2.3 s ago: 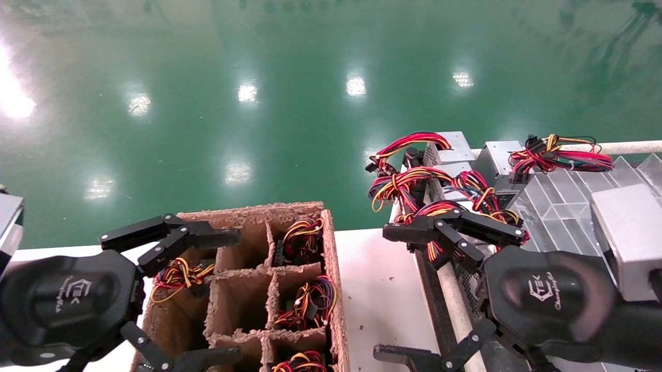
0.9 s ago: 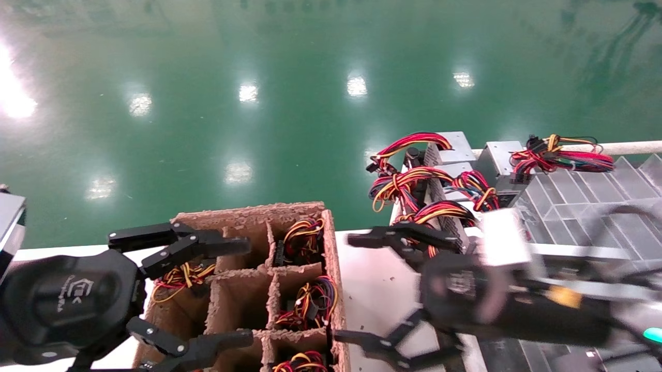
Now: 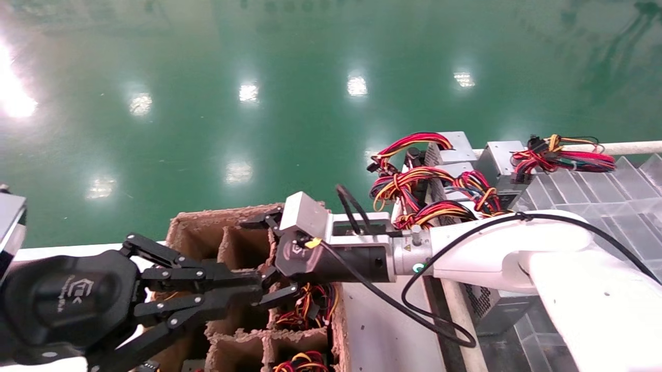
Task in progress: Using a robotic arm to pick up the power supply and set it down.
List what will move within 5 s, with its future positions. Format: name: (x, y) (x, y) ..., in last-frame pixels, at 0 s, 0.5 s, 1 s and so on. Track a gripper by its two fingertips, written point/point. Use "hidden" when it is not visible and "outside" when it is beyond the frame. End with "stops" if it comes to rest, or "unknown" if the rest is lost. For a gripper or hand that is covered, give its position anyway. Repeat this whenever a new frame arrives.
grey power supply with coloured cables: (186, 308) (186, 308) (186, 308) (186, 308) (186, 306) (186, 303) (186, 304) (186, 302) (185, 297) (187, 276) (192, 207)
robot's right gripper: (238, 298)/(254, 244) (203, 315)/(220, 258) (174, 331)/(194, 276) (175, 324)/(190, 285) (182, 301)/(188, 286) (183, 292)/(188, 284) (182, 300)/(187, 289) (179, 294)/(189, 274) (180, 284)/(191, 266) (183, 239)/(187, 233) (178, 154)/(182, 150)

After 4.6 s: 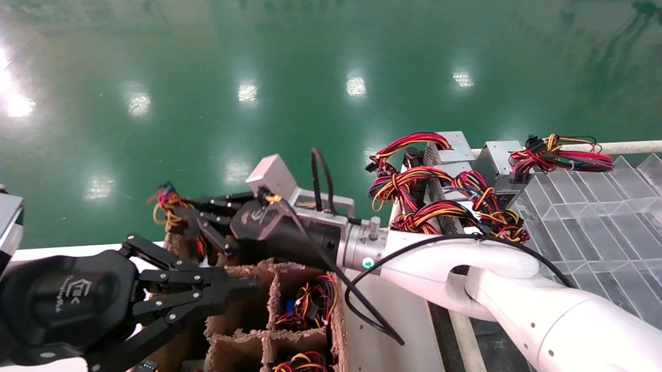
grey power supply with coloured cables: (187, 271) (193, 192) (244, 130) (318, 152) (434, 193) (515, 230) (529, 263) (543, 296) (551, 343) (562, 350) (568, 360)
robot's right gripper: (182, 228)/(186, 223) (177, 127)/(181, 123) (188, 8)/(192, 2) outside (506, 24)/(508, 16) (646, 141)/(648, 134) outside outside outside outside outside

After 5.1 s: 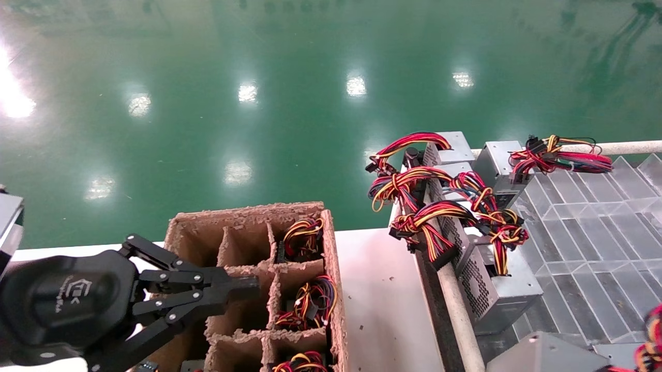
grey power supply with coloured cables: (569, 362) (576, 359) (582, 355) (587, 352) (573, 340) (561, 350) (564, 363) (545, 365) stops
robot's right gripper: outside outside outside outside outside outside outside outside outside outside/(600, 285) outside/(506, 289)

